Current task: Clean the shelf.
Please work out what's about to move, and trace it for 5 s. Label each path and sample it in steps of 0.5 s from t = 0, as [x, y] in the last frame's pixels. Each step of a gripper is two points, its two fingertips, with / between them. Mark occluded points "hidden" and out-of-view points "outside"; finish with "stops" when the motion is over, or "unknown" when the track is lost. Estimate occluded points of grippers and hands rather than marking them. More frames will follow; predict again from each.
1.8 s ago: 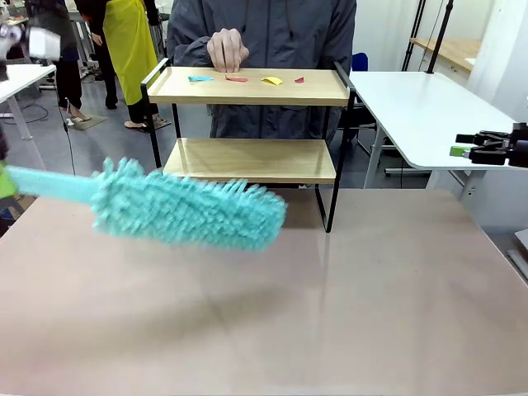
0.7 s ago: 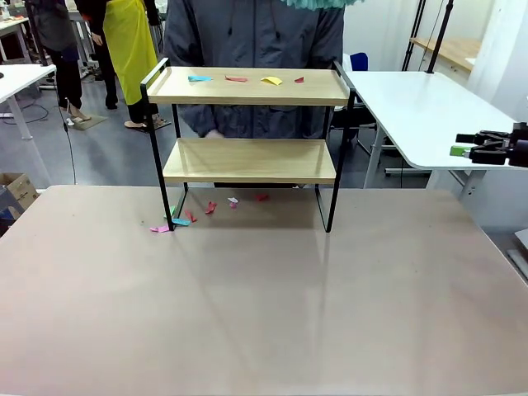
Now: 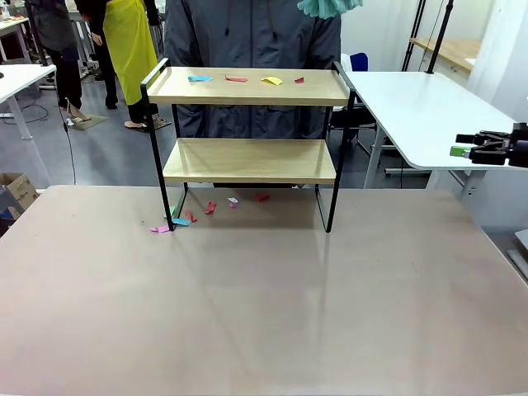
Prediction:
turquoise microfiber duster: [329, 4] [330, 21] [329, 41] [327, 69] [325, 78] [288, 79] [232, 73] [174, 67] [157, 59] [183, 45] [226, 49]
blue paper scrap: [200, 78] [200, 78] [200, 78] [200, 78] [200, 78] [200, 78] [194, 134] [187, 205] [185, 233] stops
long red paper scrap: [236, 79] [236, 79] [236, 79] [236, 79] [236, 79] [236, 79] [200, 132] [155, 199] [137, 225] stops
yellow paper scrap: [271, 80] [271, 80] [271, 80] [271, 80] [271, 80] hidden hidden [137, 229] stops
small red paper scrap: [299, 80] [299, 80] [299, 80] [299, 80] hidden hidden hidden [172, 210] stops
robot's left gripper: outside [341, 18]/[331, 21] [347, 58]/[338, 61] [347, 93]/[338, 94] [344, 100]/[336, 102] [311, 103]/[303, 105] [209, 105]/[201, 105] [158, 90]/[149, 89] [159, 92]/[151, 91] [173, 62]/[164, 61] [187, 59]/[181, 60]

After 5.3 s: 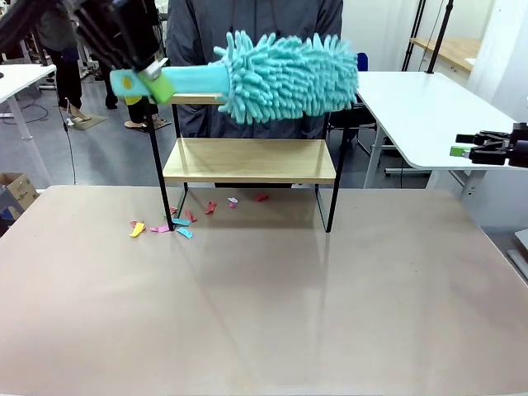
turquoise microfiber duster: [245, 79] [222, 154] [196, 242] [186, 261] [188, 261] [188, 261] [188, 261] [188, 261] [188, 261] [195, 254] [232, 226]
robot's left gripper: [167, 96]/[163, 97] [136, 152]/[134, 150] [116, 226]/[115, 223] [100, 246]/[99, 242] [106, 245]/[106, 241] [106, 245]/[106, 241] [106, 245]/[106, 241] [106, 245]/[106, 241] [106, 245]/[106, 241] [108, 244]/[107, 241] [168, 228]/[164, 226]

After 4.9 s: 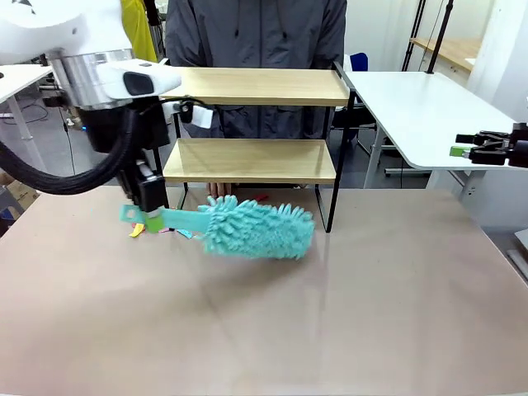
turquoise microfiber duster: [224, 227] [263, 224] [279, 223] [286, 219] [289, 214] [300, 224] [300, 228] [276, 226] [233, 224] [193, 220] [190, 216]
robot's left gripper: [152, 230]/[149, 227] [219, 243]/[213, 241] [257, 255]/[250, 254] [278, 257]/[271, 257] [285, 249]/[279, 249] [303, 262]/[297, 262] [305, 268]/[299, 268] [286, 268]/[281, 267] [241, 268]/[236, 267] [186, 260]/[180, 259] [184, 255]/[178, 254]

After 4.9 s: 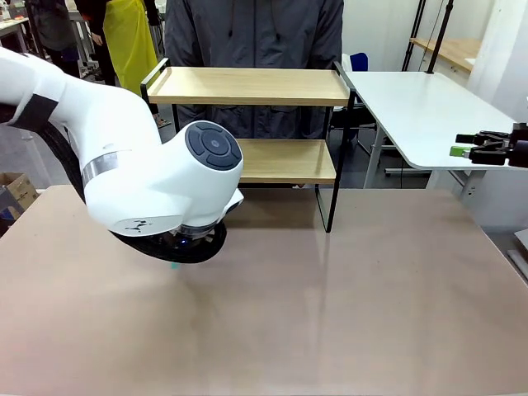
turquoise microfiber duster: [188, 218] [198, 210] [207, 205] [225, 211] [232, 223] [197, 231] [124, 243] [118, 245] [116, 240] [116, 240] [121, 234]
robot's left gripper: [177, 258]/[171, 257] [196, 247]/[190, 247] [203, 238]/[197, 237] [203, 237]/[198, 235] [179, 250]/[176, 248] [120, 248]/[119, 246] [4, 221]/[6, 219] [5, 211]/[8, 208] outside/[2, 206] stops

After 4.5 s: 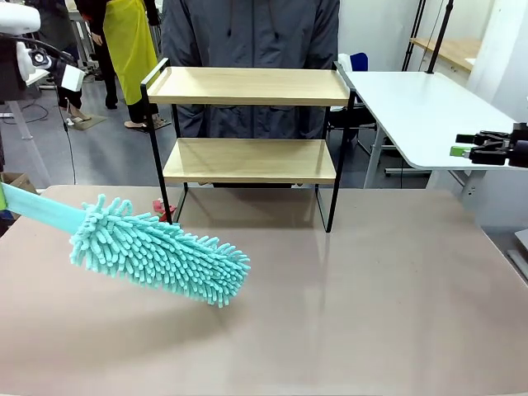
turquoise microfiber duster: [116, 240] [121, 234] [126, 228] [153, 222] [192, 240] [208, 249] [224, 250] [243, 246] [250, 236] stops
robot's left gripper: outside/[2, 206] outside/[2, 206] outside/[1, 204] [34, 201]/[37, 199] [72, 225]/[77, 222] [83, 240]/[87, 237] [108, 246]/[112, 243] [136, 249]/[138, 246] [141, 242]/[144, 239] stops
robot's right gripper: [458, 140]/[453, 150] [458, 140]/[453, 150] [456, 136]/[452, 147] [444, 103]/[452, 109] [429, 130]/[454, 135] [409, 156]/[432, 161] [399, 173]/[419, 187] [371, 194]/[386, 214] [362, 203]/[374, 223] [367, 205]/[383, 226] [371, 220]/[395, 242]

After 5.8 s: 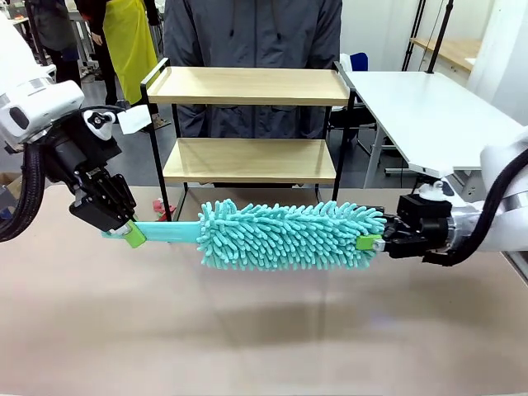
turquoise microfiber duster: [252, 234] [248, 235] [246, 234] [245, 234] [245, 234] [245, 236] [245, 236] [247, 212] [265, 97] [330, 13] [392, 7]
robot's left gripper: [143, 242]/[145, 238] [138, 242]/[140, 239] [138, 242]/[140, 239] [138, 242]/[140, 238] [128, 246]/[142, 228] [112, 230]/[133, 208] [48, 168]/[73, 152] [26, 162]/[49, 145] [32, 165]/[55, 148] stops
robot's right gripper: [336, 222]/[358, 242] [313, 228]/[324, 240] [311, 231]/[320, 242] [312, 235]/[315, 239] [314, 235]/[318, 239] [314, 236]/[317, 239] [314, 236]/[317, 239] [314, 231]/[318, 234] [342, 108]/[344, 112] [390, 36]/[389, 39] [486, 30]/[481, 31]

